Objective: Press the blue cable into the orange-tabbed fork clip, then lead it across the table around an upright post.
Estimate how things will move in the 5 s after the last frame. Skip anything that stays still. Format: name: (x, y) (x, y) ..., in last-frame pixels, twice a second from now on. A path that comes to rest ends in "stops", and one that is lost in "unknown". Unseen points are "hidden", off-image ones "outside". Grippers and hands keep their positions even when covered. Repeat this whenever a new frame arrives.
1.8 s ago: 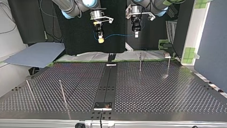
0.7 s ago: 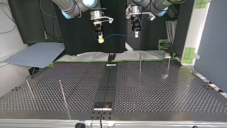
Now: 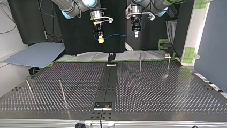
blue cable: (121, 35) (121, 35) (121, 35) (121, 35) (121, 35) (121, 35) (122, 34) (123, 35) (122, 37) (123, 40) (124, 44)
robot's left gripper: (137, 37) (137, 37) (137, 37) (137, 37) (137, 37) (137, 37) (138, 36) (138, 36) (138, 38) (140, 43) (144, 46)
robot's right gripper: (102, 41) (102, 41) (102, 41) (102, 41) (102, 41) (102, 41) (104, 40) (107, 41) (102, 41) (103, 43) (102, 46)

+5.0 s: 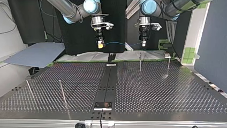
blue cable: (124, 44) (128, 47) (126, 49) (125, 50) (127, 51) (128, 52) (129, 53) (129, 53) (129, 54) (128, 54) (127, 56)
robot's left gripper: (144, 46) (148, 46) (144, 44) (141, 48) (144, 51) (145, 54) (147, 53) (147, 54) (147, 56) (147, 59) (148, 62)
robot's right gripper: (102, 46) (105, 50) (106, 52) (105, 53) (107, 53) (108, 54) (108, 53) (108, 53) (107, 54) (105, 55) (100, 59)

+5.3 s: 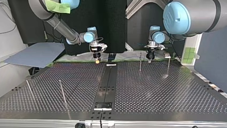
robot's left gripper: (150, 63) (152, 64) (151, 61) (149, 57) (149, 50) (147, 50) (145, 54) (141, 50) (138, 48) (144, 50) (145, 50)

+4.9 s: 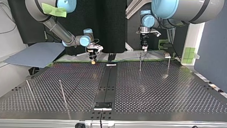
robot's left gripper: (145, 50) (145, 50) (145, 50) (141, 48) (137, 49) (136, 55) (134, 56) (134, 58) (132, 58) (132, 59) (132, 61)

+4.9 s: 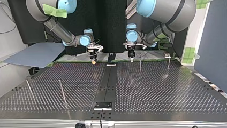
blue cable: (129, 59) (129, 59) (129, 59) (128, 60) (125, 64) (121, 69) (120, 71) (119, 73) (117, 79) (116, 82) (113, 87)
robot's left gripper: (132, 61) (132, 61) (132, 62) (131, 62) (128, 66) (125, 70) (124, 71) (122, 74) (121, 80) (120, 83) (119, 88)
robot's right gripper: (95, 62) (95, 62) (95, 61) (95, 63) (94, 68) (93, 73) (92, 80) (91, 79) (89, 84) (85, 89) (80, 93)

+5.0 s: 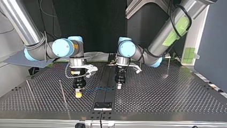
blue cable: (113, 87) (108, 94) (104, 99) (100, 104) (94, 106) (90, 103) (89, 98) (89, 94) (90, 91) (91, 88) (92, 85)
robot's left gripper: (119, 88) (116, 96) (112, 102) (108, 107) (102, 111) (95, 107) (88, 104) (87, 97) (86, 96) (88, 92) (91, 89)
robot's right gripper: (80, 93) (73, 98) (65, 99) (57, 100) (47, 102) (41, 98) (36, 95) (34, 91) (43, 85) (46, 82) (50, 79)

